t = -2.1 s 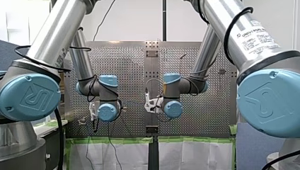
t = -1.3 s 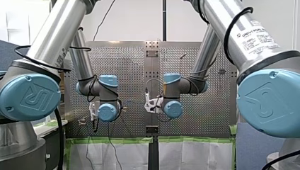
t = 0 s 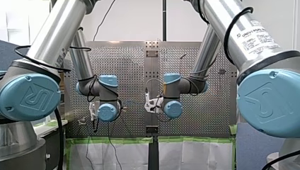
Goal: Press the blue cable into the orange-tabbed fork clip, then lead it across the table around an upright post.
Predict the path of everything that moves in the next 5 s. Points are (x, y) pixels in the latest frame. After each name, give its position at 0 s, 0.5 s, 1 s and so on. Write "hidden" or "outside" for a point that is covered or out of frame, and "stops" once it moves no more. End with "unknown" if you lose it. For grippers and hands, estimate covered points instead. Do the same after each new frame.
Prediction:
robot's right gripper: (161, 100) (161, 100) (161, 100) (161, 100) (161, 100) (161, 101) (161, 101) (162, 110) (165, 124) (163, 108) (157, 112)

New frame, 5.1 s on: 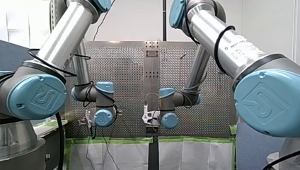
robot's left gripper: (114, 108) (110, 113) (107, 116) (109, 120) (108, 118) (107, 117) (105, 116) (106, 116) (107, 116) (109, 113) (107, 113)
robot's right gripper: (157, 114) (158, 115) (159, 114) (157, 116) (154, 116) (155, 122) (158, 122) (159, 123) (161, 126) (164, 126) (166, 123)

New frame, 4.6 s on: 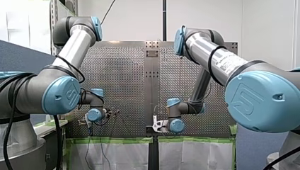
robot's left gripper: (108, 113) (107, 113) (106, 118) (107, 124) (107, 121) (112, 110) (112, 109) (110, 118) stops

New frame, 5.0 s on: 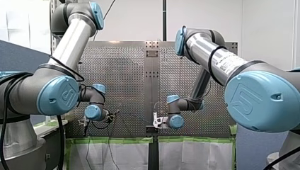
robot's left gripper: (111, 118) (112, 117) (112, 117) (115, 117) (125, 111) (128, 109) (127, 112) (125, 115) stops

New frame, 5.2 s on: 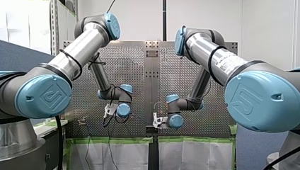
blue cable: (113, 132) (113, 131) (114, 126) (115, 122) (116, 118) (117, 115) (118, 112) (120, 109) (121, 106) (124, 103) (125, 101)
robot's left gripper: (124, 113) (126, 110) (133, 99) (138, 84) (139, 65) (139, 61) (142, 53) (148, 50) (154, 46) (161, 51) (163, 42)
robot's right gripper: (165, 122) (167, 119) (169, 105) (169, 87) (169, 68) (169, 53) (175, 40) (186, 42) (194, 42) (201, 43) (206, 44)

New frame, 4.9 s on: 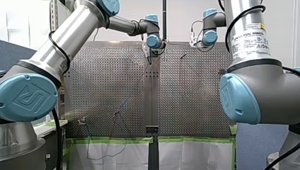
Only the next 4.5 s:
blue cable: (125, 101) (127, 102) (128, 102) (129, 103) (130, 101) (136, 97) (142, 93) (146, 90) (150, 87) (154, 85)
robot's left gripper: (163, 44) (167, 51) (170, 63) (168, 64) (168, 65) stops
robot's right gripper: (205, 43) (208, 48) (210, 61) (208, 72) (207, 79) (210, 90) (213, 105) (219, 117) (224, 125) (226, 132)

